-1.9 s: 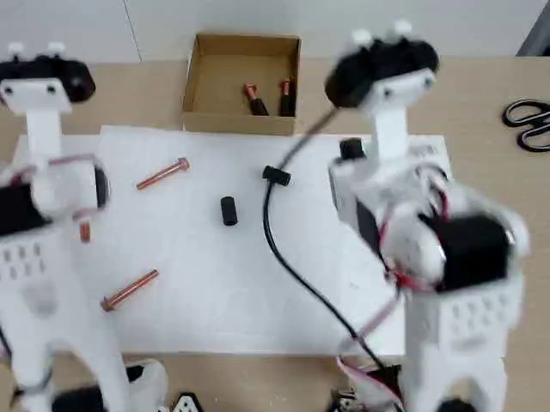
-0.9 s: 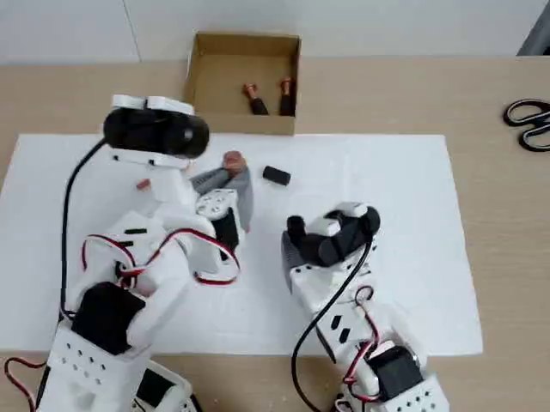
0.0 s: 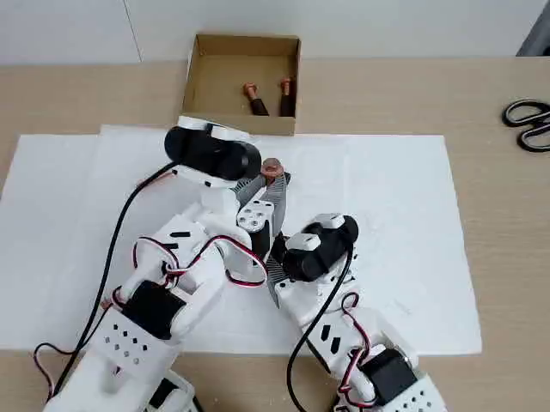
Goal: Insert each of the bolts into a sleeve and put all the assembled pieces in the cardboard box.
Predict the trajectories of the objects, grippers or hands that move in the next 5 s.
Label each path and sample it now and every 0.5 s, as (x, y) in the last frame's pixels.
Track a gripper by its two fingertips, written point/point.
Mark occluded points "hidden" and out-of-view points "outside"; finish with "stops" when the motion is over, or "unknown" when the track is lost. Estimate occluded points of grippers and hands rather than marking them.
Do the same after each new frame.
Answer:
copper bolt: (272, 177) (272, 184) (268, 197) (271, 211) (273, 222) (272, 232) (272, 239) hidden (338, 127) hidden hidden
black sleeve: (278, 246) (279, 246) (280, 247) (279, 247) (277, 245) (275, 246) (297, 246) (335, 198) (320, 105) (281, 64) (274, 89)
left gripper: (264, 178)/(279, 178) (263, 183)/(278, 185) (261, 197)/(276, 198) (263, 212)/(279, 214) (263, 224)/(284, 231) (258, 233)/(288, 257) (212, 227)/(254, 258) (146, 206)/(197, 219) (140, 199)/(192, 211) stops
right gripper: (268, 255)/(289, 245) (269, 256)/(290, 245) (270, 256)/(290, 245) (270, 256)/(290, 245) (269, 255)/(289, 244) (267, 256)/(287, 244) (289, 251)/(309, 243) (325, 204)/(346, 199) (311, 113)/(329, 108) (274, 71)/(289, 67) (267, 93)/(284, 88)

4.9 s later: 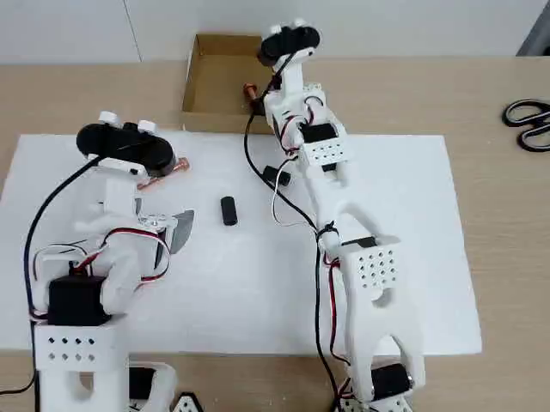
black sleeve: (276, 87) (267, 97) (268, 99) (268, 100) (268, 100) (268, 100) (268, 100) (268, 100) hidden hidden hidden
copper bolt with black sleeve: (256, 101) (253, 103) (247, 103) (245, 103) (245, 103) (245, 103) (245, 103) (245, 103) (245, 103) (245, 103) hidden
left gripper: (140, 199)/(192, 211) (140, 199)/(192, 211) (140, 199)/(192, 211) (140, 199)/(192, 211) (140, 199)/(192, 211) (140, 199)/(192, 211) (140, 199)/(192, 211) (135, 201)/(187, 211) (108, 209)/(162, 212) (81, 217)/(137, 212) (71, 221)/(128, 213)
right gripper: (268, 92)/(284, 88) (265, 96)/(287, 88) (290, 92)/(316, 85) (330, 96)/(365, 91) (374, 101)/(421, 97) (398, 114)/(455, 107) (405, 137)/(466, 124) (397, 144)/(456, 129) (343, 156)/(390, 140) (289, 167)/(324, 152) (267, 175)/(293, 158)

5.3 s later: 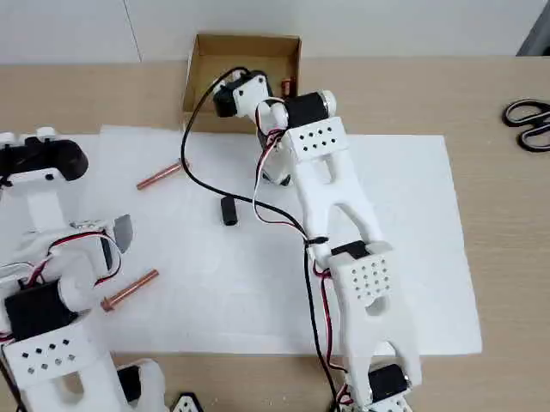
black sleeve: (277, 175) hidden hidden hidden (308, 169) (326, 179) (329, 233) (327, 236) stops
right gripper: (266, 178)/(290, 160) (267, 180)/(288, 164) (268, 183)/(287, 167) (273, 180)/(290, 169) (299, 172)/(315, 167) (317, 181)/(334, 176) (321, 233)/(338, 227) (318, 236)/(335, 230) stops

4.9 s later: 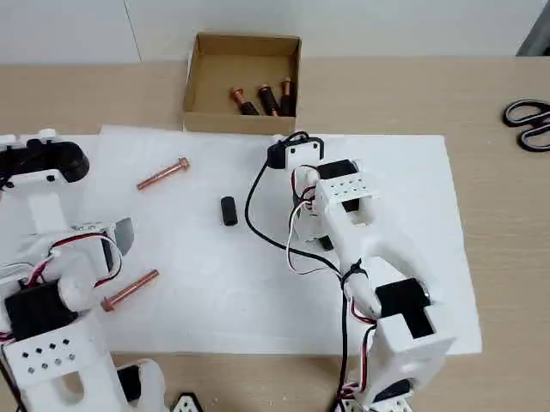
black sleeve: (323, 239) (328, 238) (346, 228) (353, 236) stops
copper bolt: (130, 290) (130, 290) (133, 290) (134, 290) (132, 289) (126, 285) (119, 281) stops
left gripper: (72, 225)/(130, 218) (78, 230)/(136, 224) (114, 183)/(148, 202) (146, 155)/(168, 178) (164, 153)/(179, 170) (165, 153)/(179, 165) (162, 151)/(174, 160) (159, 151)/(171, 163) (158, 155)/(169, 167) (162, 157)/(172, 168) (167, 159)/(174, 170)
right gripper: (314, 239)/(331, 232) (320, 238)/(337, 232) (338, 228)/(355, 224) (343, 235)/(360, 231) stops

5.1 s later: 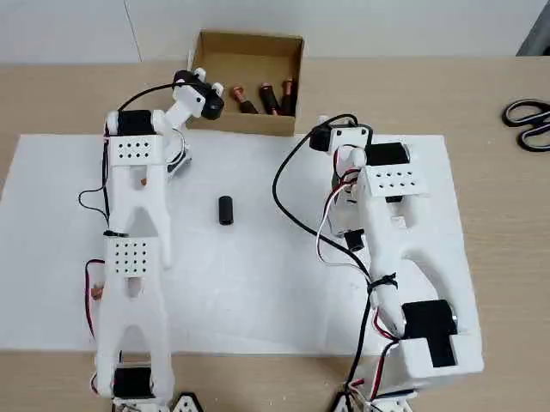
black sleeve: (353, 238) (353, 238) (353, 238) (353, 233) (353, 225) hidden (314, 189) (293, 213) (271, 230) (251, 241) (249, 242)
copper bolt: (164, 169) hidden hidden hidden (128, 128) (120, 158) (129, 169) (149, 164) (167, 161) (180, 165) (201, 173)
left gripper: (168, 160)/(174, 170) (163, 142)/(172, 150) (158, 125)/(170, 130) (145, 105)/(159, 107) (121, 113)/(137, 115) (112, 154)/(130, 155) (121, 167)/(138, 166) (140, 166)/(158, 163) (158, 163)/(176, 160) (170, 167)/(188, 164) (192, 176)/(209, 173)
right gripper: (344, 237)/(361, 233) (344, 237)/(361, 233) (344, 237)/(361, 233) (344, 232)/(361, 228) (336, 212)/(353, 207) (319, 192)/(338, 185) (304, 195)/(324, 187) (284, 218)/(303, 209) (262, 234)/(281, 225) (241, 244)/(261, 234) (239, 245)/(259, 234)

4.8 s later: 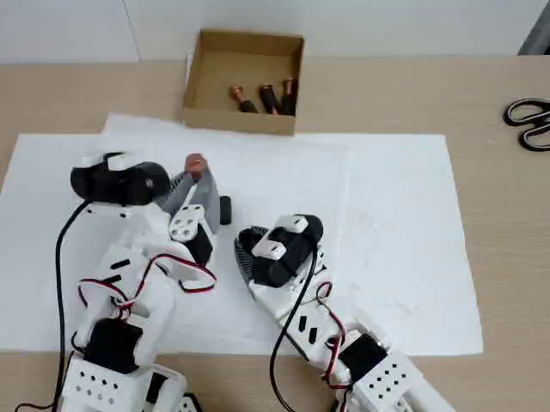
copper bolt: (198, 171) (206, 177) (215, 183) (223, 190) (225, 192) (225, 198) (224, 204) (225, 210) (231, 224) (240, 235) (245, 241)
left gripper: (188, 173)/(205, 171) (197, 180)/(214, 177) (206, 186)/(223, 184) (215, 192)/(231, 191) (217, 195)/(234, 193) (216, 200)/(234, 199) (216, 206)/(233, 205) (217, 212)/(234, 211) (221, 225)/(241, 224) (223, 231)/(252, 233) (224, 235)/(259, 238)

